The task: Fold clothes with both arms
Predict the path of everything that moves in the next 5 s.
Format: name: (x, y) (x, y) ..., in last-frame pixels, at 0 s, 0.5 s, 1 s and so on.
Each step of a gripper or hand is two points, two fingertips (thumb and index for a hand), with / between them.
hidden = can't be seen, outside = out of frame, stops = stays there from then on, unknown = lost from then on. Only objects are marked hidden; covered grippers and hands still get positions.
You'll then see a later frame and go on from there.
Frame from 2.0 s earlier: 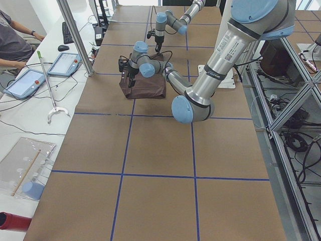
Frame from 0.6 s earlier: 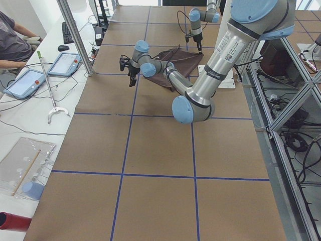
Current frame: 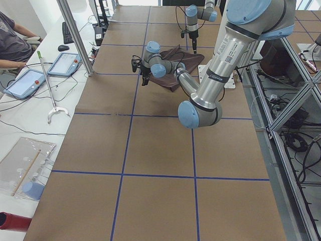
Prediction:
dark brown garment: (174, 68) (174, 68) (174, 68) (173, 68) (171, 69) (169, 69) (164, 70) (157, 72) (151, 73) stops
robot's left gripper: (139, 86)/(138, 76) (165, 86)/(161, 76) (173, 89)/(168, 81) (171, 89)/(168, 85) (169, 88)/(169, 87) (157, 85)/(157, 85) (134, 85)/(134, 85) (123, 81)/(123, 81) (117, 81)/(117, 80) (117, 84)/(116, 74) (127, 76)/(127, 65)
robot's right gripper: (198, 54)/(198, 51) (183, 49)/(184, 46) (177, 47)/(179, 44) (176, 46)/(178, 43) (176, 46)/(178, 43) (176, 46)/(178, 43) (174, 46)/(176, 43) (173, 47)/(175, 43) (173, 47)/(175, 44) (170, 50)/(172, 46) (171, 60)/(172, 54)

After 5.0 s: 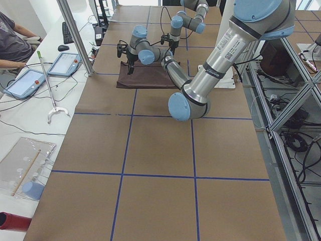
robot's left gripper: (128, 75)/(128, 65) (130, 74)/(130, 64) (131, 74)/(131, 64) (132, 74)/(132, 64) (132, 74)/(132, 64) (133, 73)/(133, 63) (134, 72)/(134, 62) (144, 79)/(142, 68) (167, 84)/(162, 75) (178, 87)/(171, 79) (179, 89)/(173, 82)
robot's right gripper: (171, 60)/(172, 54) (175, 67)/(176, 60) (177, 67)/(177, 59) (177, 66)/(177, 58) (176, 65)/(176, 57) (176, 60)/(175, 53) (174, 55)/(174, 47) (171, 54)/(171, 47) stops

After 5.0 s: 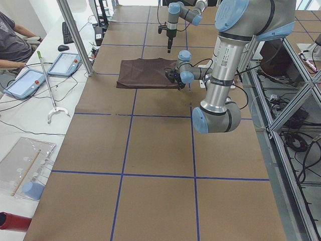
hand on the left: (25, 63)/(27, 65) (25, 63)/(27, 65) (25, 63)/(27, 65) (25, 63)/(27, 65) (25, 63)/(27, 65) (25, 63)/(27, 65) (25, 63)/(27, 65) (18, 47)/(19, 47) (10, 28)/(10, 26) (5, 16)/(4, 13) (5, 15)/(3, 11)
hand on the right: (40, 40)/(43, 39) (40, 40)/(43, 39) (40, 40)/(43, 39) (40, 40)/(43, 39) (40, 40)/(43, 39) (40, 40)/(43, 39) (40, 40)/(43, 39) (39, 42)/(42, 42) (38, 45)/(41, 45) stops
robot's left gripper: (179, 89)/(173, 82) (179, 89)/(173, 82) (180, 89)/(175, 83) (179, 85)/(178, 84) (179, 81)/(179, 81) stops
robot's right gripper: (169, 53)/(170, 48) (169, 53)/(170, 48) (169, 53)/(170, 48) (169, 53)/(170, 48) (172, 55)/(174, 50) (175, 61)/(180, 56) (173, 63)/(178, 58) (173, 64)/(178, 59) (173, 65)/(178, 59) (175, 64)/(177, 62) (175, 63)/(176, 62)

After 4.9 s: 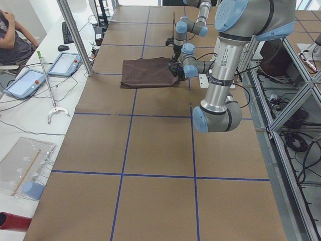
dark brown garment: (151, 73) (155, 73) (158, 74) (160, 75) (161, 76) (160, 76) (158, 77) (156, 76) stops
robot's left gripper: (179, 81)/(179, 81) (180, 80)/(180, 80) (190, 74)/(189, 74) (199, 68)/(199, 68) (186, 69)/(186, 69) (172, 74)/(172, 73) (163, 75)/(163, 75) (142, 88)/(141, 86) (137, 94)/(135, 85) (136, 87)/(135, 77) (122, 89)/(125, 79)
robot's right gripper: (176, 63)/(176, 63) (175, 62)/(176, 62) (180, 59)/(180, 59) (187, 55)/(188, 55) (177, 56)/(177, 56) (163, 58)/(164, 58) (157, 60)/(157, 60) (148, 63)/(148, 62) (139, 59)/(143, 55) (135, 54)/(140, 50) (134, 34)/(137, 29)

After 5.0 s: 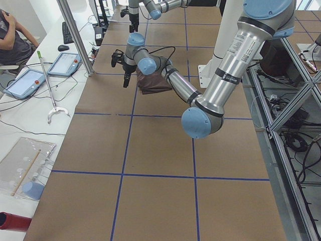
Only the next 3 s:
hand on the left: (5, 14)/(3, 12) (5, 14)/(3, 12) (5, 14)/(3, 12) (6, 14)/(5, 12) (7, 15)/(6, 12) (9, 16)/(9, 14) (16, 21)/(19, 21)
robot's left gripper: (121, 90)/(124, 79) (97, 128)/(109, 117) (107, 162)/(121, 149) (122, 175)/(132, 159) (131, 174)/(139, 157) stops
robot's right gripper: (134, 33)/(137, 28) (146, 10)/(146, 5) (157, 5)/(157, 1) (162, 4)/(163, 0) (161, 1)/outside stops

